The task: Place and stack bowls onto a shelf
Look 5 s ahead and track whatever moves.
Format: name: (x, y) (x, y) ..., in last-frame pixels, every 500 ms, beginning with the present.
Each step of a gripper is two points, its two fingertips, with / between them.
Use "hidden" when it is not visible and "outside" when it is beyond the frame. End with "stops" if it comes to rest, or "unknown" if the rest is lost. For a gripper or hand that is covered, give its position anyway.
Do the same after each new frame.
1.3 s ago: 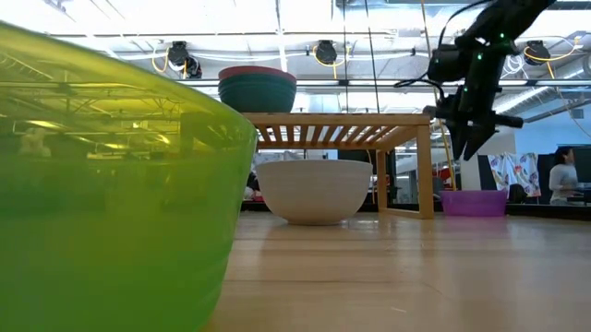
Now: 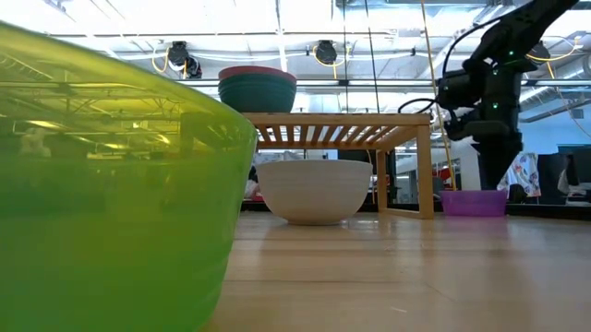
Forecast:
purple translucent bowl: (474, 203) (475, 203) (477, 203) (478, 203) (491, 170) (473, 109) (412, 71) (369, 88) (353, 104) (349, 109) (350, 111)
robot's right gripper: (485, 179)/(487, 180) (479, 179)/(480, 180) (474, 194)/(475, 194) (473, 205)/(474, 205) (496, 173)/(496, 173) (458, 92)/(458, 92) (406, 70)/(406, 70) (364, 81)/(364, 81) (360, 108)/(360, 108) (361, 116)/(359, 117) (365, 96)/(361, 97)

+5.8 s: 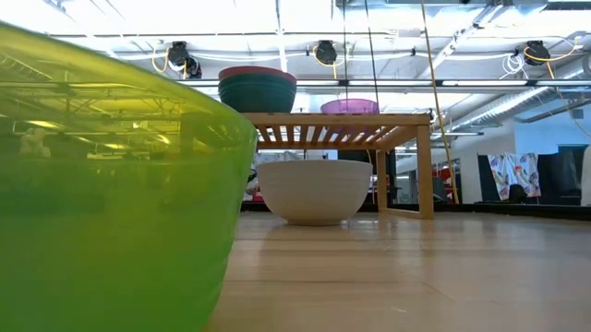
pink translucent bowl: hidden hidden hidden hidden hidden hidden hidden hidden hidden (534, 48) (476, 30)
robot's right gripper: outside outside outside outside outside outside outside outside outside (558, 117)/(558, 117) (447, 59)/(447, 59)

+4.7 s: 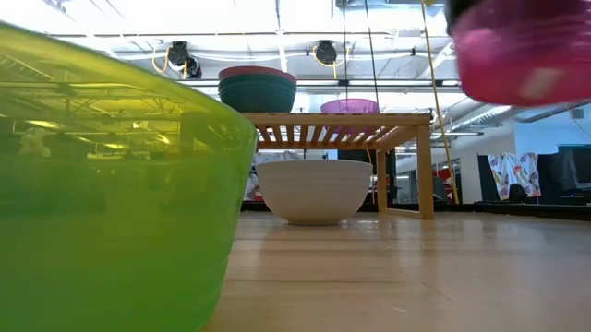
purple translucent bowl: (350, 111) (350, 111) (350, 111) (350, 111) (354, 110) (360, 110) (363, 110) (362, 110) (360, 108) (355, 109) (355, 110)
pink translucent bowl: (534, 48) (437, 18) (376, 36) (360, 53) (359, 84) (363, 97) (365, 99) (363, 102) (360, 100) (355, 104) (355, 105)
robot's right gripper: (499, 80)/(499, 80) (420, 44)/(420, 44) (376, 50)/(376, 50) (365, 65)/(365, 65) (364, 98)/(364, 98) (364, 106)/(364, 106) (368, 111)/(368, 111) (361, 115)/(361, 115) (354, 111)/(353, 113) (350, 101)/(349, 103) (350, 58)/(349, 58)

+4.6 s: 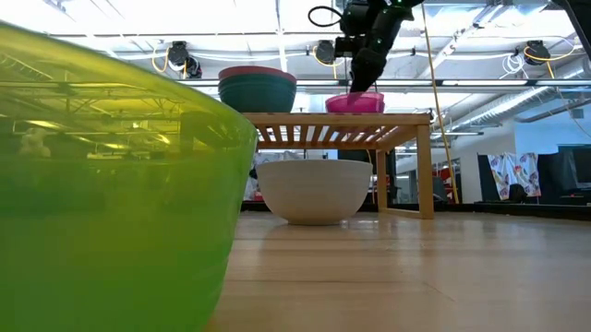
robot's left gripper: outside outside outside outside outside (230, 9)/outside (277, 58)/(269, 51) (301, 89)/(294, 84) (319, 104)/(313, 99) (324, 116)/(318, 113) (329, 118)/(325, 114)
robot's right gripper: (350, 100)/(350, 101) (355, 32)/(354, 32) outside outside outside outside outside outside stops

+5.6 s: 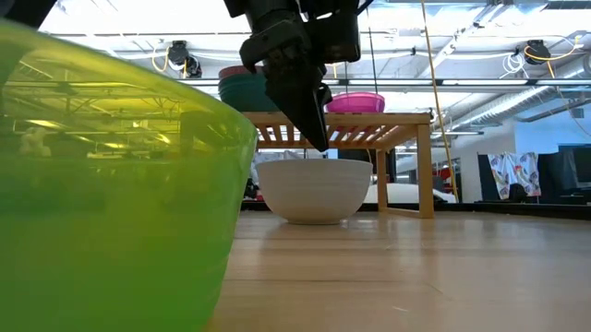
white bowl: (314, 190) (314, 190) (313, 190) (288, 146) (262, 102) (207, 37) (183, 33) (180, 23) (209, 22) (236, 45) (254, 56)
robot's left gripper: (329, 117)/(326, 112) (328, 130)/(325, 125) (325, 157)/(322, 154) (322, 154)/(322, 153) (279, 60)/(279, 60) outside outside outside (216, 0)/(216, 0) (250, 19)/(250, 19) (255, 27)/(255, 27)

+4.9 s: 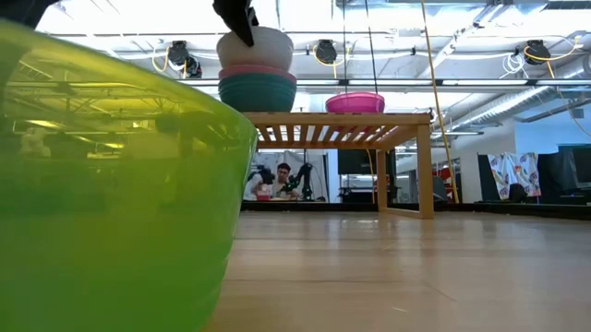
white bowl: (255, 54) (252, 60) (255, 71) stops
robot's left gripper: (256, 29)/(256, 28) (251, 35)/(251, 35) (258, 48)/(257, 46) (267, 41)/(266, 36) (267, 9)/(266, 4) outside outside outside outside outside outside
robot's right gripper: outside outside outside outside outside outside outside outside outside outside/(268, 9) (182, 45)/(188, 77)

